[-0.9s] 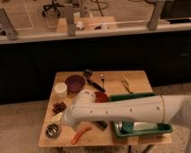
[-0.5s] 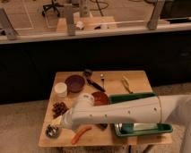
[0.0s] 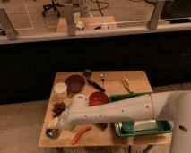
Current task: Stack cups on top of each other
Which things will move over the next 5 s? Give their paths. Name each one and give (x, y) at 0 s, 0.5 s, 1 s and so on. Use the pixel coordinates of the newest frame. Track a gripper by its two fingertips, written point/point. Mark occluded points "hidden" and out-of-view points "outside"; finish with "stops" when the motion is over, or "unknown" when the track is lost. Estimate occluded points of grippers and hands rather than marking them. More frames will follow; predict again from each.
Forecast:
robot's right gripper: (70, 131)/(47, 128) (68, 132)/(45, 130) (68, 134)/(46, 131) (69, 133)/(47, 131) (70, 133)/(48, 130) (70, 133)/(48, 130) (70, 133)/(48, 130) (67, 133)/(50, 131) (66, 133)/(49, 131) (64, 135)/(47, 133) (58, 136)/(52, 135)

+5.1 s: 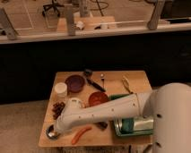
small metal cup: (53, 132) (57, 127) (67, 111) (71, 105) (75, 99) (78, 92) (78, 85) (72, 81) (65, 80) (64, 81) (62, 82)
robot's right gripper: (57, 136)/(54, 135) (61, 131)/(59, 131) (71, 115)/(69, 115) (73, 111)/(72, 111) (75, 109)/(73, 108) (82, 96)/(81, 96) (82, 89)/(80, 88) (74, 85)/(72, 84) (70, 84)/(68, 83) (67, 85)/(66, 84) (70, 87)/(60, 83)

